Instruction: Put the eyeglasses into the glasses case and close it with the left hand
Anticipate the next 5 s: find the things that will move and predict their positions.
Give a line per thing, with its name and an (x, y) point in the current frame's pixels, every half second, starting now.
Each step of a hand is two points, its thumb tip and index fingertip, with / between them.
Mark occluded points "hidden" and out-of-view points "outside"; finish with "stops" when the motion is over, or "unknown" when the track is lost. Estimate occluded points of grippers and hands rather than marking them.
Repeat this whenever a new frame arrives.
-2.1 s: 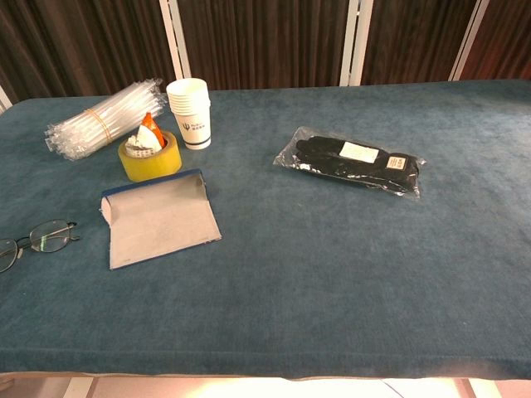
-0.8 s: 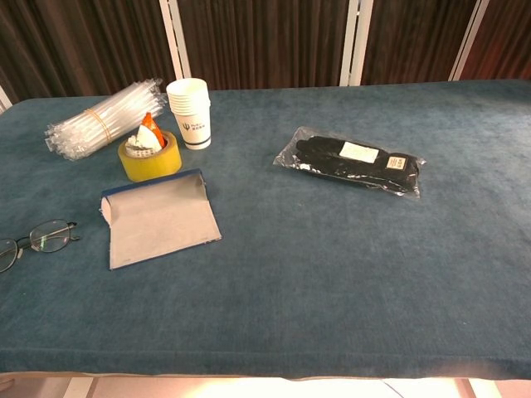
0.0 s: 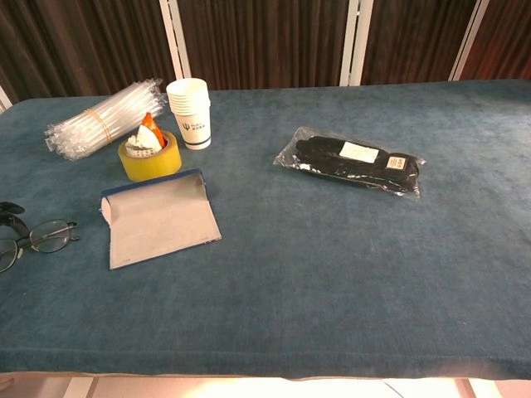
thin-framed eyeglasses: (29, 243) (33, 268) (32, 273) (32, 276) (33, 280) (74, 223) (137, 203) (170, 198) (152, 204) stops
left robot hand: (12, 251)/(29, 236) (18, 274)/(34, 261) (19, 278)/(30, 265) (26, 275)/(34, 266) (35, 274)/(37, 269) (66, 222)/(67, 216) (130, 200)/(133, 195) (164, 196)/(165, 192) (152, 200)/(152, 195) (144, 194)/(146, 188) (154, 210)/(163, 190)

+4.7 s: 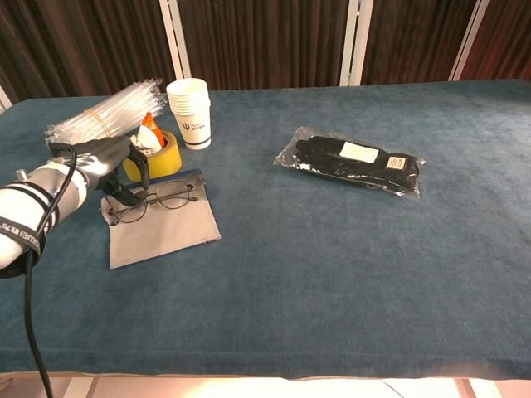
thin-framed eyeglasses: (153, 201) (153, 201) (153, 201) (153, 201) (153, 201) (151, 199) (151, 195) (153, 191) (164, 193) hidden hidden
blue folding glasses case: (159, 218) (159, 218) (159, 218) (159, 218) (159, 218) (157, 215) (156, 205) (157, 195) (164, 197) (169, 197) (173, 198)
left robot hand: (145, 193)/(146, 187) (161, 222)/(174, 192) (161, 251)/(180, 210) (154, 265)/(173, 225) (153, 267)/(170, 228) (149, 260)/(165, 227) (146, 238)/(156, 218) (144, 213)/(145, 204) (143, 205)/(143, 197) (145, 193)/(144, 186) (150, 184)/(150, 178)

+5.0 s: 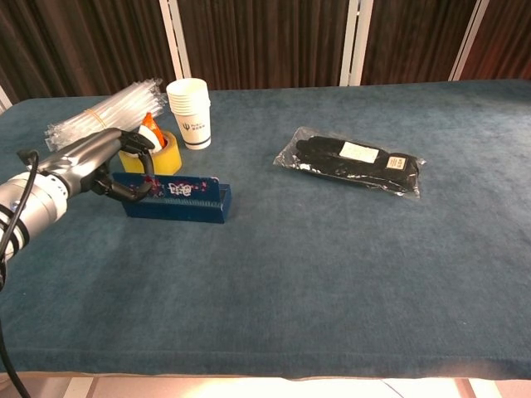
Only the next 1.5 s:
left robot hand: (151, 184)/(151, 178) (157, 181)/(157, 172) (157, 176)/(156, 141) outside

